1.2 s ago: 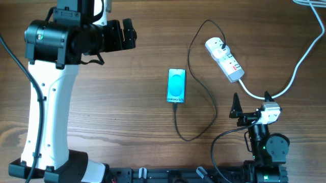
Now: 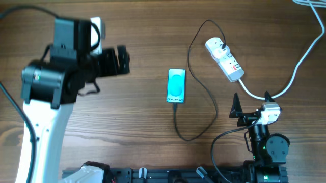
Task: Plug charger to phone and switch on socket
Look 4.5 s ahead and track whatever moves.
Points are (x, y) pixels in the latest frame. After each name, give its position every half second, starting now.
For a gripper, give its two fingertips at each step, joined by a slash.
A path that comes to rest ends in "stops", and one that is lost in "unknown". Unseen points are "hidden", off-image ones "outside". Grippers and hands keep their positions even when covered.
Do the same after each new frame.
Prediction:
robot's left gripper: (97, 61)/(128, 57) (91, 77)/(120, 76) (98, 91)/(125, 95) (88, 92)/(115, 94) (89, 98)/(114, 96) stops

